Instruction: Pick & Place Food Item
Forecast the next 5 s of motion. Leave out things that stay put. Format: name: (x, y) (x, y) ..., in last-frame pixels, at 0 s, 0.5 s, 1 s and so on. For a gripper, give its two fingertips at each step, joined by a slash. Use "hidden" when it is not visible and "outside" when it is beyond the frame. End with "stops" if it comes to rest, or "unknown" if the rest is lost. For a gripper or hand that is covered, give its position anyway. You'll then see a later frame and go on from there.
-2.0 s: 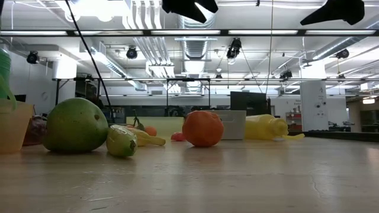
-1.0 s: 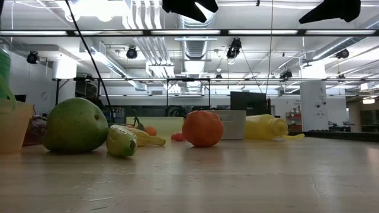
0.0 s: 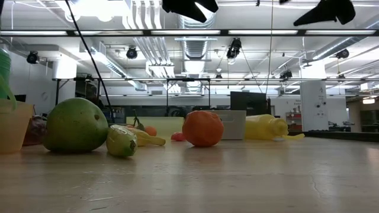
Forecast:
robot's right gripper: (279, 4)/(293, 25) (273, 72)/(294, 76) (271, 103)/(291, 101) (269, 115)/(289, 115) (269, 119)/(289, 120) (269, 121)/(288, 123) (268, 122)/(286, 124) (265, 134)/(283, 134) (265, 134)/(282, 132) (266, 134)/(281, 132) (269, 133)/(279, 132)

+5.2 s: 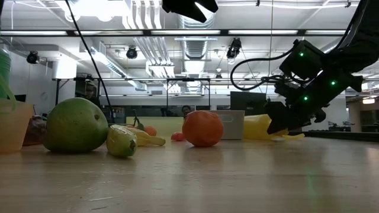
yellow plastic bottle with strap: (262, 127) (256, 94) (249, 61) (246, 41) (245, 58) (221, 48) (196, 28) (169, 0) (216, 0) (262, 12) (253, 20)
robot's right gripper: (268, 134)/(279, 132) (264, 121)/(275, 122) (259, 64)/(266, 71) (271, 41)/(271, 55) (279, 53)/(277, 71) (273, 36)/(267, 60) (270, 2)/(262, 35) outside outside outside outside

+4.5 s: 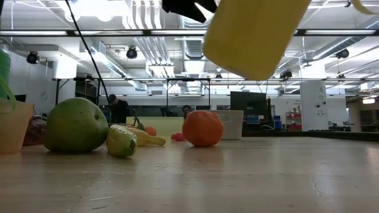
yellow plastic bottle with strap: (262, 12) (253, 20) (245, 28) (261, 70) (244, 72) (280, 56) (300, 49) (294, 60) (287, 65) (280, 67) (276, 68)
robot's right gripper: outside outside outside outside/(309, 1) outside/(309, 5) outside outside outside outside outside outside

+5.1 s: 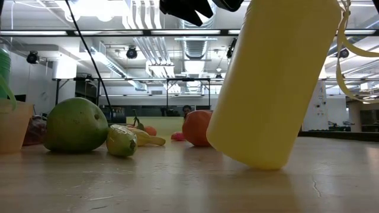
yellow plastic bottle with strap: (276, 69) (265, 72) (246, 75) (307, 40) (335, 47) (330, 62) (324, 65) (327, 65) stops
robot's right gripper: outside outside outside/(306, 10) outside outside outside outside outside outside outside outside

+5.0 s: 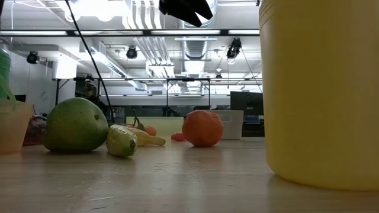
yellow plastic bottle with strap: (329, 66) (329, 66) (329, 66) (329, 66) (329, 66) (329, 66) (318, 68) (313, 69) (311, 71) (288, 47) (224, 30)

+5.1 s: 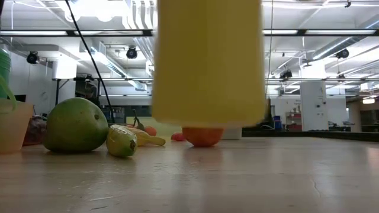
yellow plastic bottle with strap: (209, 27) (111, 35) (27, 47) (0, 74) (0, 78) hidden hidden hidden hidden hidden hidden

